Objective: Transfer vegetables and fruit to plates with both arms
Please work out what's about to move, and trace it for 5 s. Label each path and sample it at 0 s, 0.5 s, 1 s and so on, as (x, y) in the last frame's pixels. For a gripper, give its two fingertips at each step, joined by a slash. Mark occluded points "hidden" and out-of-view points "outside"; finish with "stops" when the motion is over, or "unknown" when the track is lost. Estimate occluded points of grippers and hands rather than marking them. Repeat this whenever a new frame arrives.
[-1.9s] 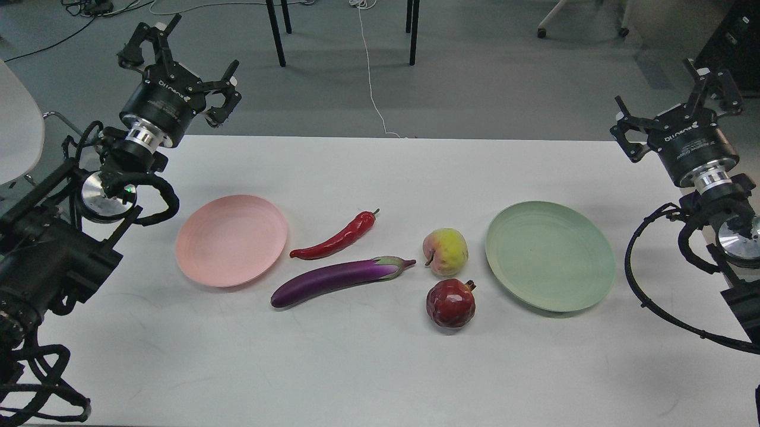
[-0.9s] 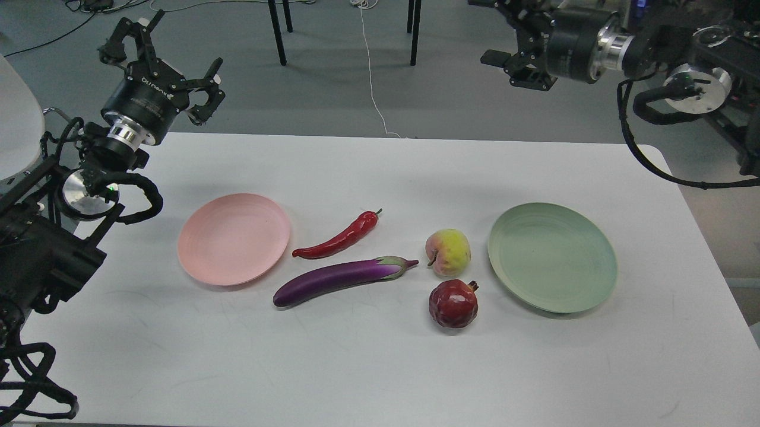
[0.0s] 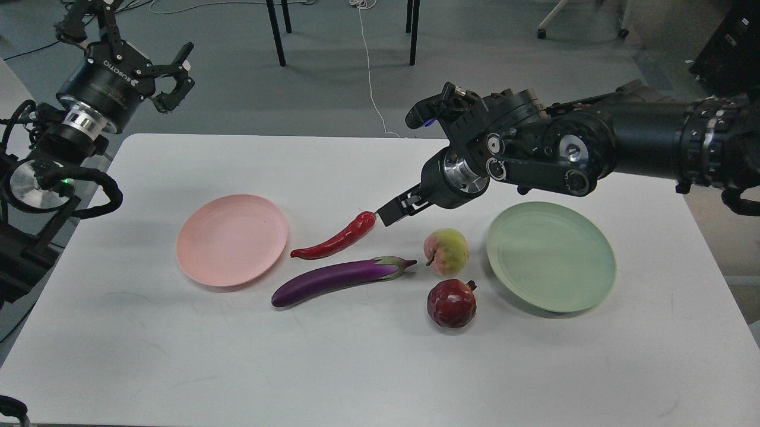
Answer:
yellow-pink peach: (445, 251) (447, 251) (449, 251) (497, 244) (545, 236) (558, 242) stops
robot's left gripper: outside/(190, 42) outside/(186, 48) outside/(194, 48) outside/(192, 48) outside/(184, 42) outside/(186, 40) outside/(181, 20) outside/(226, 33) outside/(210, 19) outside/(200, 13) outside/(194, 11)
robot's right gripper: (383, 216)/(423, 198) (415, 242)/(449, 223) (434, 256)/(468, 237) (427, 247)/(449, 237) (526, 205)/(551, 202) (540, 238)/(580, 241) (536, 163)/(574, 177) (535, 37)/(546, 84) (391, 162)/(431, 169) (409, 278)/(442, 249) (438, 308)/(466, 275)

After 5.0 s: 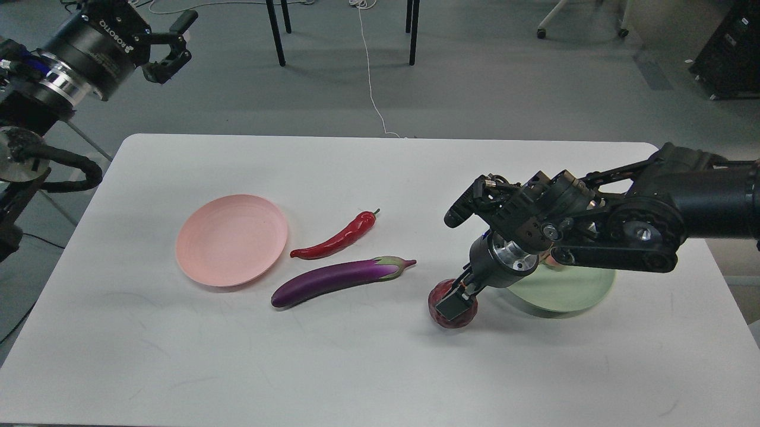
dark red pomegranate: (452, 304) (449, 300) (474, 253) (522, 260) (538, 271) stops
purple eggplant: (340, 278) (340, 278) (340, 278) (340, 278) (340, 278) (340, 278) (340, 278) (340, 278) (341, 276) (346, 265) (289, 220)
robot's left gripper: outside/(194, 11) outside/(190, 10) outside/(181, 6) outside/(179, 4) outside/(178, 5) outside/(222, 49) (365, 166)/(333, 163) (373, 276)/(351, 238) (355, 279)/(347, 266) (359, 282)/(356, 278) (303, 211)/(300, 208)
robot's right gripper: (439, 309)/(466, 275) (434, 316)/(454, 290) (446, 249)/(469, 230) (515, 268)/(546, 250) (526, 263)/(563, 243) (529, 118)/(566, 131) (629, 33)/(612, 91) (684, 88)/(630, 129) (706, 113)/(647, 148) (712, 106)/(651, 141) (722, 96)/(658, 130)

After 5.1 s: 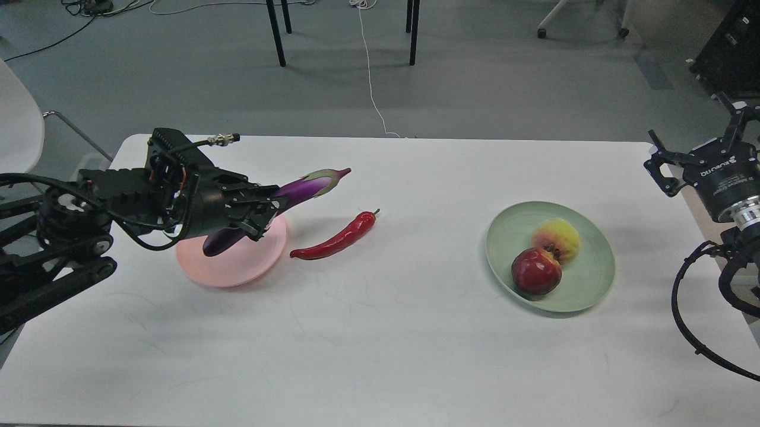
purple eggplant: (273, 208) (214, 231) (227, 229) stops
red chili pepper: (338, 240) (338, 240) (338, 240) (338, 240) (338, 240) (338, 240) (349, 209) (242, 227) (245, 254) stops
robot's left gripper: (277, 205)/(274, 202) (226, 230)/(217, 224) (249, 230)/(215, 210) (303, 214)/(273, 190) (347, 244)/(324, 222) (349, 252)/(337, 240) (349, 220)/(344, 214) (243, 243)/(232, 231) (259, 255)/(227, 226) (194, 34)/(193, 81) outside/(178, 45)
robot's right gripper: (717, 95)/(654, 129) (711, 99)/(648, 132) (709, 103)/(647, 135) (709, 108)/(648, 141) (710, 110)/(649, 143) (713, 109)/(651, 141) (719, 110)/(656, 141) (705, 114)/(644, 144) (707, 113)/(645, 143) (720, 105)/(656, 134) (718, 93)/(654, 122)

